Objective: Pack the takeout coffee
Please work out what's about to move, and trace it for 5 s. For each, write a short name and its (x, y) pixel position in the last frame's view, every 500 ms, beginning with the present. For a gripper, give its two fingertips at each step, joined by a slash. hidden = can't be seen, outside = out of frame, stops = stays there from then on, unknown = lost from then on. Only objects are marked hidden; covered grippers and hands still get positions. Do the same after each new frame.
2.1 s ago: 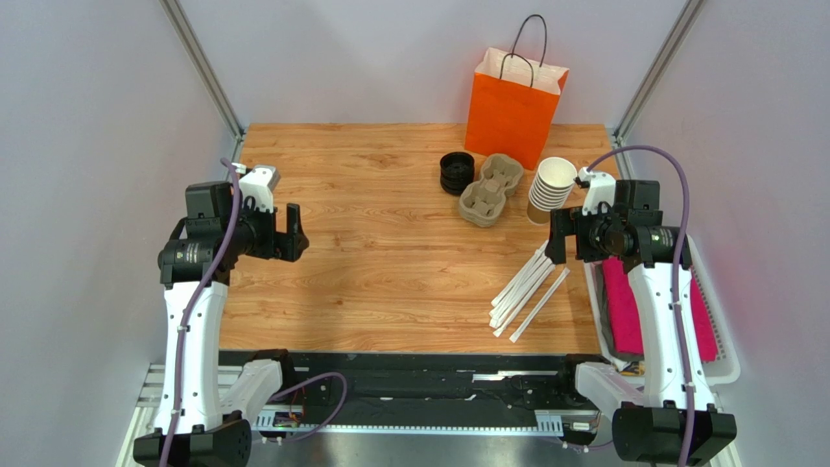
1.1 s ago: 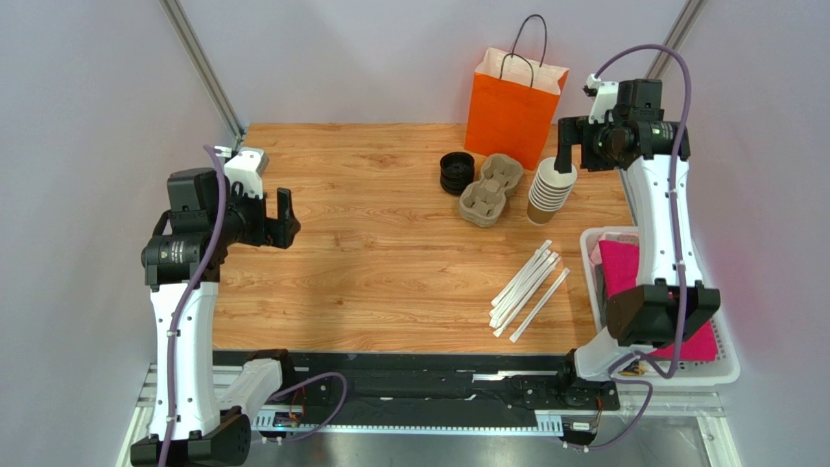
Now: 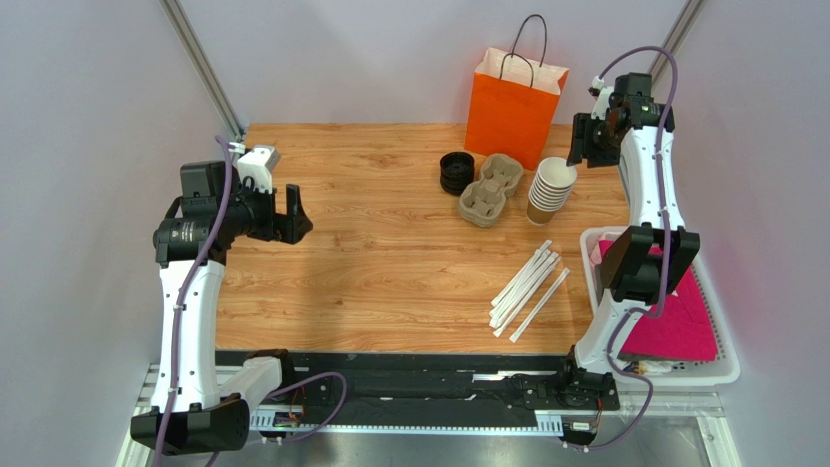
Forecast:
robot's left gripper: (275, 218)/(311, 225) (278, 218)/(313, 225) (278, 218)/(314, 223) (280, 218)/(315, 223) (363, 178)/(389, 188) (497, 154)/(519, 160) (524, 155)/(545, 154) (537, 159)/(556, 157) stops

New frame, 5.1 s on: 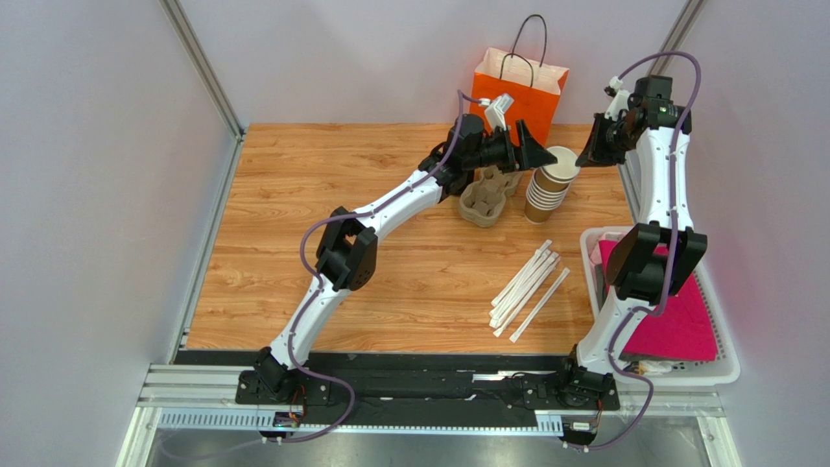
brown paper cup: (556, 169) (556, 169) (557, 169) (558, 169) (559, 165) (566, 148) (532, 157) (435, 223) (408, 269) (408, 284) (410, 285)
robot's left gripper: (541, 163)/(558, 160) (541, 164)/(558, 161) (542, 165)/(559, 162) (540, 168)/(558, 165) (541, 170)/(558, 167) (541, 166)/(561, 166) (449, 107)/(469, 113) (295, 147)/(335, 161) (304, 210)/(338, 220) (312, 209)/(344, 218) (317, 205)/(348, 213)
robot's right gripper: (579, 164)/(579, 164) (580, 164)/(580, 164) (579, 164)/(579, 164) (577, 162)/(577, 162) (579, 159)/(579, 159) (601, 143)/(601, 143) (568, 142)/(568, 142) (448, 206)/(448, 206) (417, 259)/(417, 258) (416, 268)/(418, 266) (424, 212)/(436, 204)

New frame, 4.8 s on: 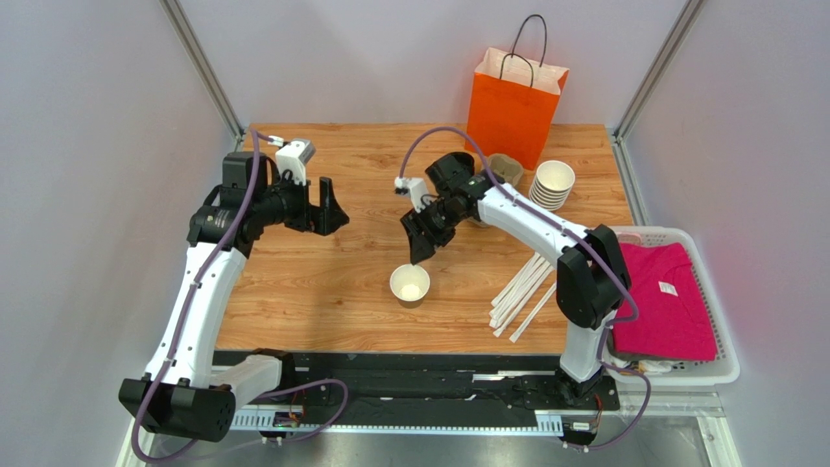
robot's left gripper: (316, 210)/(347, 218) (320, 194)/(351, 201) (326, 188)/(356, 192) (328, 187)/(357, 191) (329, 189)/(358, 192) (331, 193)/(360, 196) (332, 193)/(360, 195) (334, 193)/(362, 195) (339, 191)/(365, 191) (403, 169)/(423, 167) (432, 161)/(451, 158)
robot's right gripper: (414, 261)/(425, 250) (465, 134)/(482, 131) (467, 160)/(482, 158) (467, 162)/(481, 161) (468, 164)/(480, 163) (472, 160)/(477, 160) stops

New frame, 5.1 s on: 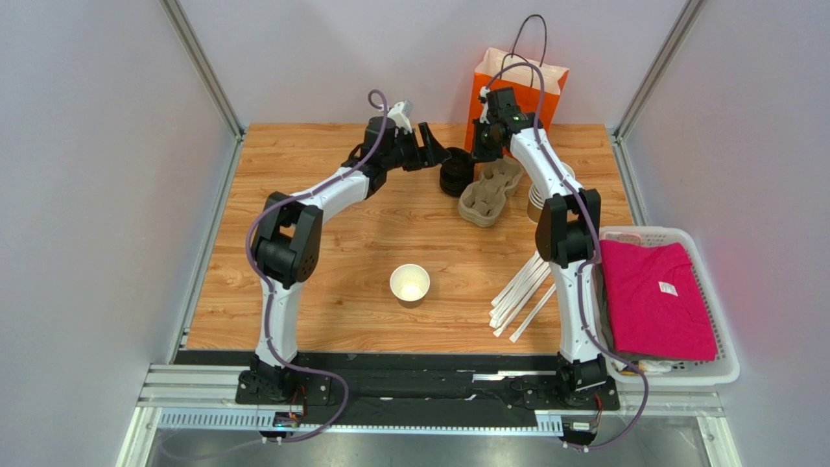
black plastic lid: (456, 158) (456, 158) (456, 158) (457, 158) (460, 154) (463, 141) (455, 143) (423, 236) (417, 270) (416, 276) hidden
robot's left gripper: (432, 158)/(452, 155) (439, 168)/(456, 167) (440, 172)/(455, 170) (439, 178)/(454, 176) (439, 176)/(454, 174) (433, 179)/(454, 176) (379, 148)/(403, 166) (381, 217)/(385, 265) (409, 261)/(401, 288) (415, 261)/(409, 287) (427, 269)/(425, 279)
robot's right gripper: (473, 161)/(473, 161) (474, 160)/(474, 160) (474, 160)/(474, 160) (475, 160)/(475, 160) (477, 155)/(477, 155) (477, 146)/(478, 146) (474, 127)/(474, 127) (427, 234)/(427, 234) (418, 264)/(418, 264) stops

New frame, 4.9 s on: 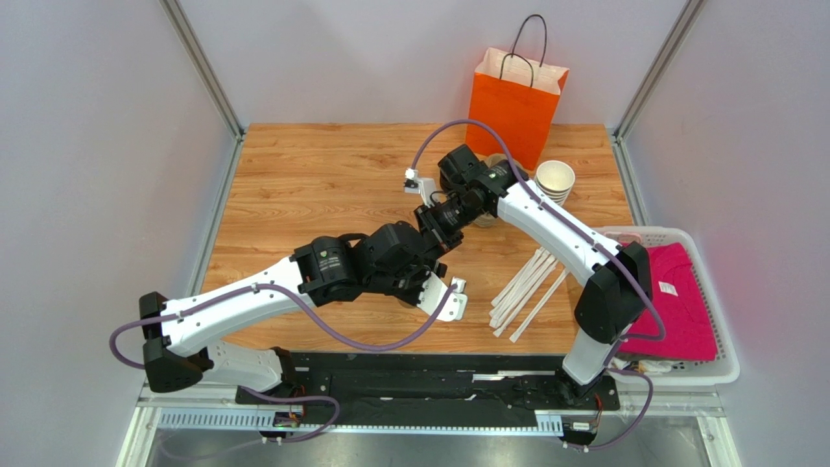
black plastic lid: hidden hidden (384, 149) (385, 114) (387, 115) (385, 119) (386, 121) (387, 125) (388, 129) (394, 142) (410, 189)
robot's left gripper: (429, 267)/(424, 283) (418, 243)/(419, 252) (382, 127)/(388, 130) (386, 102)/(394, 103) (385, 101)/(393, 102) (385, 109)/(393, 110) (386, 111)/(393, 111) (389, 114)/(396, 115) (389, 118)/(396, 118) (372, 140)/(402, 141) (317, 176)/(350, 185)
robot's right gripper: (419, 267)/(419, 267) (430, 233)/(439, 230) (469, 153)/(476, 161) (405, 131)/(407, 143) (398, 127)/(398, 136) (396, 133)/(395, 141) (396, 133)/(395, 140) (393, 135)/(393, 141) (393, 141)/(393, 141) (401, 150)/(401, 150) (426, 172)/(426, 172)

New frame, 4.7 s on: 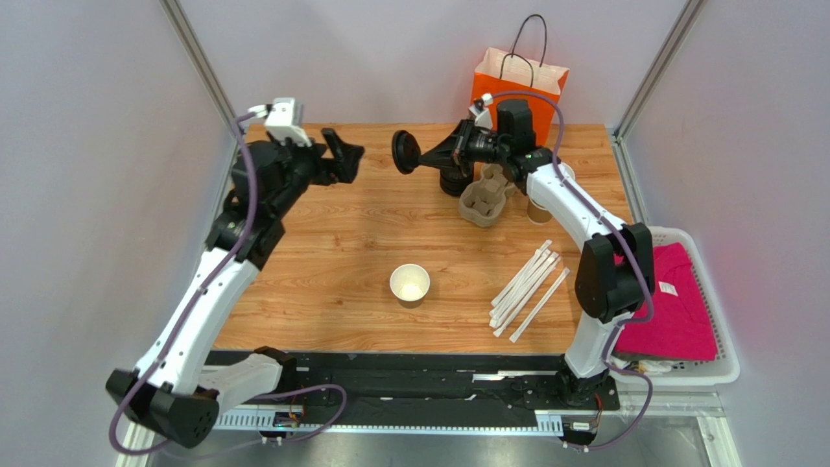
brown paper cup: (410, 285) (410, 285) (410, 285) (410, 285) (410, 285) (410, 285) (410, 285) (414, 277) (418, 270) stops
black plastic lid: (406, 152) (414, 225) (416, 272) (410, 278) (407, 280) (407, 280) (408, 281) (413, 273) (418, 265) stops
robot's left gripper: (328, 145)/(363, 147) (328, 214)/(357, 221) (342, 268)/(363, 260) (341, 277)/(362, 268) (342, 280)/(362, 270) (343, 281)/(363, 271) (343, 282)/(363, 271) (343, 282)/(363, 271) (343, 282)/(363, 270) (344, 281)/(363, 270) (371, 268)/(383, 264)
robot's right gripper: (419, 159)/(419, 159) (427, 223)/(427, 223) (425, 258)/(425, 258) (417, 258)/(417, 258) (413, 263)/(413, 263) (412, 263)/(412, 263) (413, 264)/(413, 264) (419, 258)/(419, 258) (425, 248)/(425, 247) (415, 249)/(418, 240) (434, 222)/(438, 219)

